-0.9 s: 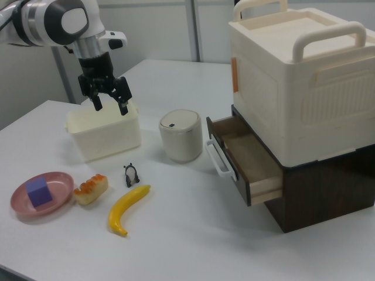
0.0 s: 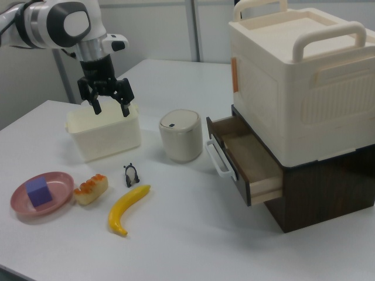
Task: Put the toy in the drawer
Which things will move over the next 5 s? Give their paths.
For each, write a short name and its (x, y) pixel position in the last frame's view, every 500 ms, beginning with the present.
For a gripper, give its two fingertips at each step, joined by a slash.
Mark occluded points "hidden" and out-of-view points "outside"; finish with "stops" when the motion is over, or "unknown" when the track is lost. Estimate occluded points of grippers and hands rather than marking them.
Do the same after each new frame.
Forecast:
toy penguin: (131, 175) (131, 175) (131, 175) (131, 175) (132, 171) (146, 157) (169, 134) (192, 130) (216, 141) (239, 153) (245, 156)
gripper: (128, 117)/(103, 115) (134, 132)/(105, 135) (141, 155)/(113, 159) (146, 170)/(120, 175) (141, 180)/(129, 182) (145, 162)/(133, 165) (172, 133)/(160, 137) (210, 122)/(197, 128) (237, 123)/(225, 130) (246, 120)/(225, 131) (239, 116)/(216, 128)

